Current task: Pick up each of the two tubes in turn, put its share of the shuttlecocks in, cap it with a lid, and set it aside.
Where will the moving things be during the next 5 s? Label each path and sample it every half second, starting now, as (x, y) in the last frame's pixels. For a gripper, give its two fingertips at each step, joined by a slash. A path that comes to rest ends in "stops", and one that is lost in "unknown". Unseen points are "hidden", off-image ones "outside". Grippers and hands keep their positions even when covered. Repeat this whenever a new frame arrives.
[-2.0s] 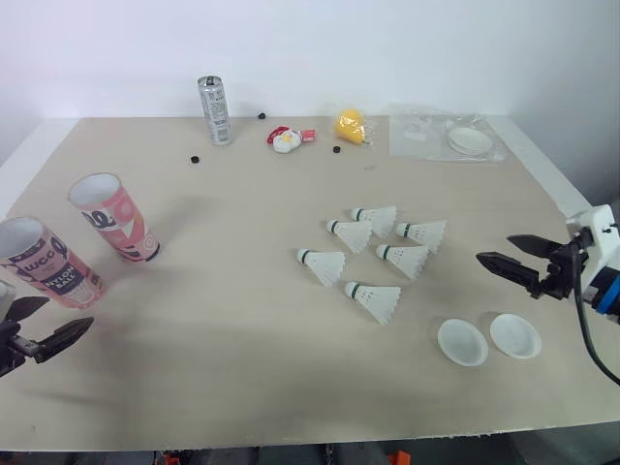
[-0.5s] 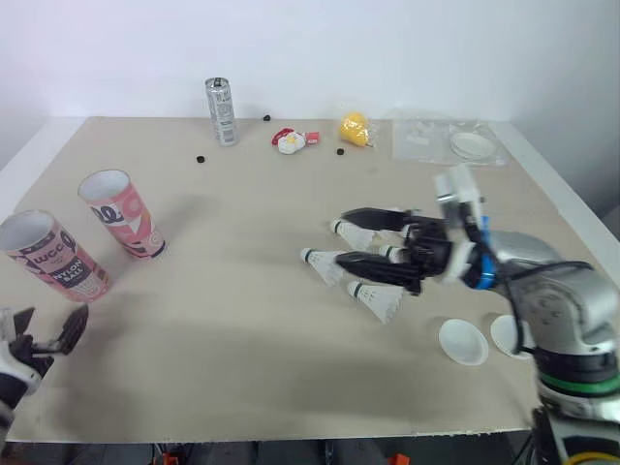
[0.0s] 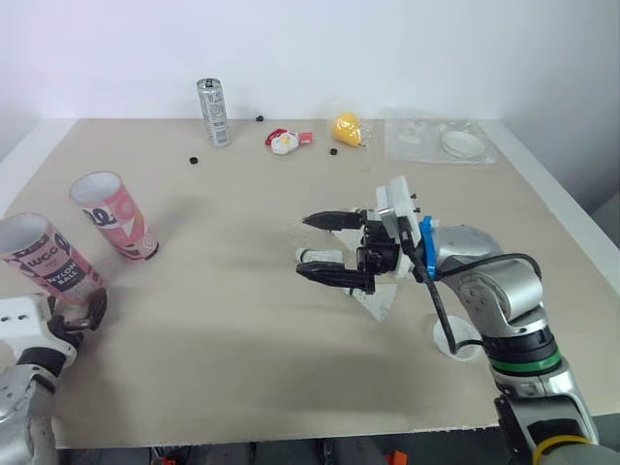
pink and navy shuttlecock tube: (51, 261) (46, 255) (46, 255) (52, 264) (120, 315) (140, 320) (139, 323) (144, 322) (168, 309) stops
white shuttlecock: (374, 299) (374, 299) (374, 299) (374, 299) (374, 299) (374, 299) (369, 296) (348, 289) (268, 277) (205, 289) hidden
left gripper: (52, 289)/(104, 288) (52, 270)/(102, 267) (53, 271)/(99, 267) (58, 282)/(104, 283) (99, 329)/(106, 358) (119, 327)/(125, 357) (117, 331)/(123, 361) (122, 331)/(128, 361) (149, 316)/(156, 346) stops
right gripper: (295, 268)/(301, 221) (287, 264)/(294, 219) (290, 268)/(299, 223) (310, 288)/(324, 245) (356, 314)/(380, 270) (351, 339)/(378, 301) (354, 319)/(369, 300) (343, 300)/(349, 297) (271, 294)/(279, 287) (224, 310)/(241, 288) (307, 305)/(334, 271)

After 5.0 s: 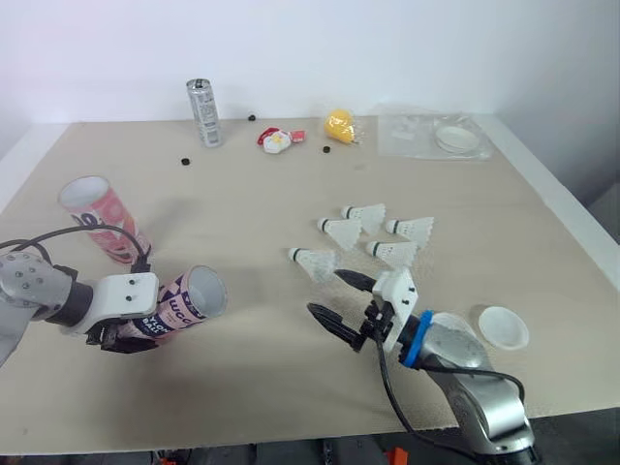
white shuttlecock: (320, 264) (315, 263) (311, 261) (255, 275) (210, 288) (202, 292) stops
white shuttlecock: (399, 258) (399, 258) (399, 258) (399, 258) (399, 258) (399, 258) (399, 258) (397, 256) (395, 254) (351, 259) (246, 273)
left gripper: (151, 316)/(159, 346) (153, 315)/(160, 345) (154, 315)/(162, 345) (156, 313)/(164, 343) (158, 311)/(166, 341) (159, 312)/(167, 342) (161, 313)/(169, 343) stops
right gripper: (307, 305)/(334, 271) (305, 292)/(323, 271) (304, 279)/(312, 270) (256, 291)/(262, 285) (221, 315)/(226, 280) (264, 311)/(277, 259) (381, 269)/(418, 243) (380, 266)/(405, 249) (379, 263)/(392, 254) (341, 269)/(347, 266) (247, 291)/(253, 286)

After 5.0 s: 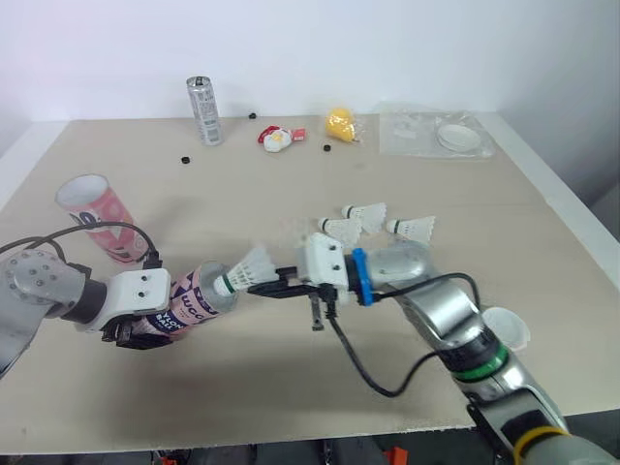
pink and navy shuttlecock tube: (181, 302) (182, 302) (183, 302) (188, 295) (212, 261) (236, 228) (255, 225) (269, 243) (284, 262) (288, 265) (289, 265)
white shuttlecock: (246, 273) hidden hidden hidden hidden (245, 190) (254, 202) (268, 223) (283, 244) (287, 248) (289, 248)
white plastic lid: hidden hidden hidden (460, 340) (460, 340) (460, 340) (459, 339) (458, 336) (457, 334) (459, 332) (409, 253)
left gripper: (165, 311)/(172, 341) (165, 311)/(173, 341) (166, 310)/(175, 340) (173, 305)/(183, 334) (207, 279)/(222, 305) (240, 253)/(261, 276) (260, 250)/(284, 271) (270, 262)/(296, 282) (280, 275)/(308, 292) (283, 277)/(311, 294) (284, 277)/(313, 294)
right gripper: (247, 291)/(253, 286) (227, 293)/(232, 288) (208, 295)/(212, 290) (204, 295)/(207, 287) (264, 281)/(266, 261) (324, 267)/(325, 236) (368, 277)/(370, 241) (403, 304)/(405, 266) (437, 330)/(440, 290) (448, 320)/(450, 309) (403, 235)/(406, 228)

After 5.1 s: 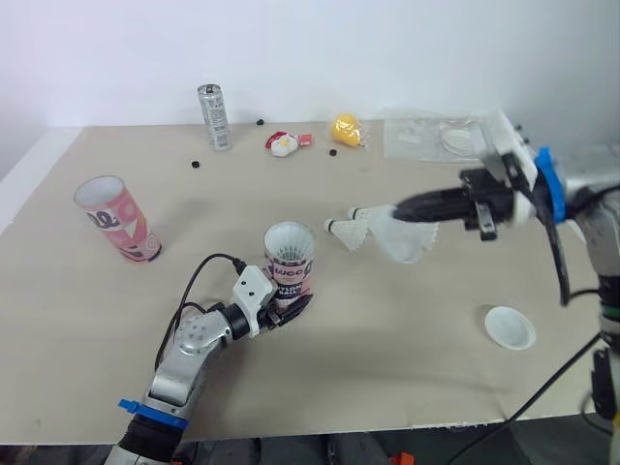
white plastic lid: (396, 233) (311, 215) (300, 226) (295, 236) (295, 238) (297, 239) (293, 238) (291, 237) (291, 237) (294, 240) (298, 243)
right gripper: (391, 215)/(395, 207) (304, 196)/(308, 188) (294, 205)/(296, 198) (290, 221)/(293, 213) (289, 224)/(291, 216) (289, 227)/(288, 220) (283, 228)/(282, 222) (281, 229)/(279, 222) (280, 229)/(278, 223) (283, 236)/(280, 231) (286, 246)/(284, 240)

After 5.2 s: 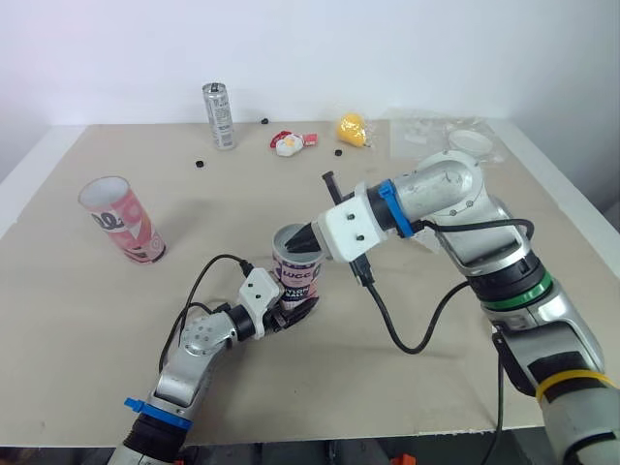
pink and navy shuttlecock tube: (297, 267) (295, 269) (293, 271) (292, 272) (292, 272) (292, 272) (294, 271) (400, 215) (537, 203) (580, 223) (577, 229)
white plastic lid: (299, 244) (296, 246) (293, 248) (292, 249) (292, 249) (292, 249) (295, 247) (421, 179) (571, 165) (614, 189) (610, 196)
left gripper: (291, 279)/(319, 297) (285, 280)/(316, 304) (279, 281)/(313, 310) (274, 284)/(307, 318) (271, 288)/(295, 327) (269, 293)/(284, 337) (252, 276)/(267, 323) (285, 225)/(308, 269) (377, 210)/(405, 256) (391, 217)/(421, 261) (344, 218)/(376, 254)
right gripper: (288, 250)/(285, 244) (309, 257)/(307, 235) (330, 265)/(329, 225) (334, 276)/(335, 227) (313, 292)/(318, 246) (292, 308)/(301, 264) (286, 312)/(296, 274) (370, 253)/(397, 227) (491, 230)/(525, 215) (500, 241)/(531, 226) (443, 243)/(473, 221)

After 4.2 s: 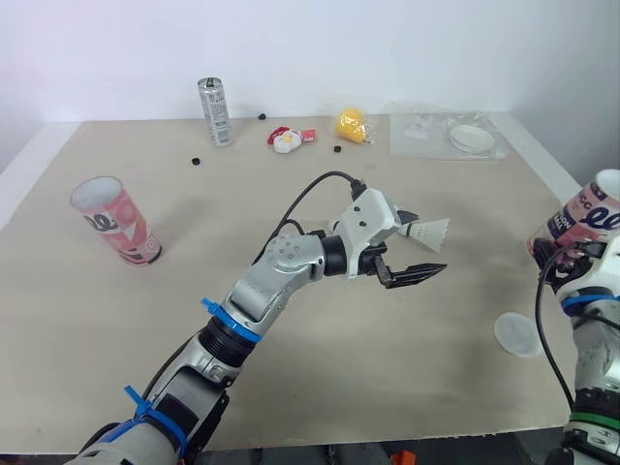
pink and navy shuttlecock tube: (582, 220) (579, 225) (575, 231) (572, 236) stops
pink shuttlecock tube: (114, 219) (114, 219) (114, 219) (114, 219) (114, 219) (116, 217) (120, 212) (120, 212) (131, 222) (160, 247) (190, 272)
white plastic lid: (616, 185) (612, 192) (608, 199) (604, 206) stops
left gripper: (418, 217)/(448, 265) (372, 218)/(403, 258) (325, 218)/(358, 251) (279, 219)/(313, 243) (174, 241)/(217, 247) (118, 248)/(165, 246) (118, 235)/(161, 230) (118, 231)/(158, 224) (126, 239)/(161, 238) (149, 260)/(170, 275) (171, 281)/(179, 311)
right gripper: (535, 240)/(567, 229) (478, 242)/(508, 224) (420, 243)/(449, 219) (363, 245)/(390, 214) (296, 275)/(311, 233) (269, 277)/(279, 235) (268, 265)/(282, 226) (270, 255)/(287, 218) (280, 256)/(299, 221) (305, 259)/(329, 229) (329, 262)/(359, 237)

